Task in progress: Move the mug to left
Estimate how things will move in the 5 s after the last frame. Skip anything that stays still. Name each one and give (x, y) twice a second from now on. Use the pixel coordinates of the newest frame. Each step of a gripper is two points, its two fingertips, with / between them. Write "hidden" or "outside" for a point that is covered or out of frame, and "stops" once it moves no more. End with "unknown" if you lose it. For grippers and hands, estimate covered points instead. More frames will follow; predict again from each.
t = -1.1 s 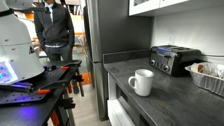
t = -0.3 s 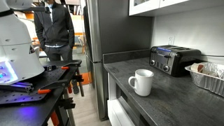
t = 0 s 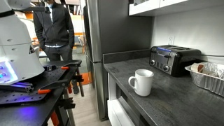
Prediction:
white mug: (142, 83) (142, 83) (142, 83) (142, 83) (142, 83) (142, 83) (142, 82) (142, 82) (142, 81) (146, 76) (147, 71)
gripper: outside/(132, 5) (139, 36)/(131, 34) (148, 56)/(138, 52) (151, 67)/(143, 62) (146, 69)/(140, 62) (142, 75)/(137, 67) (140, 77)/(137, 70) (140, 77)/(139, 75) (141, 76)/(140, 75) (144, 70)/(143, 70) (144, 67)/(143, 67)

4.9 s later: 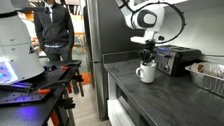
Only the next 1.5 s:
gripper: (144, 67)/(143, 67) (142, 68)/(141, 67) (145, 67)/(139, 65) (152, 59)/(142, 55)

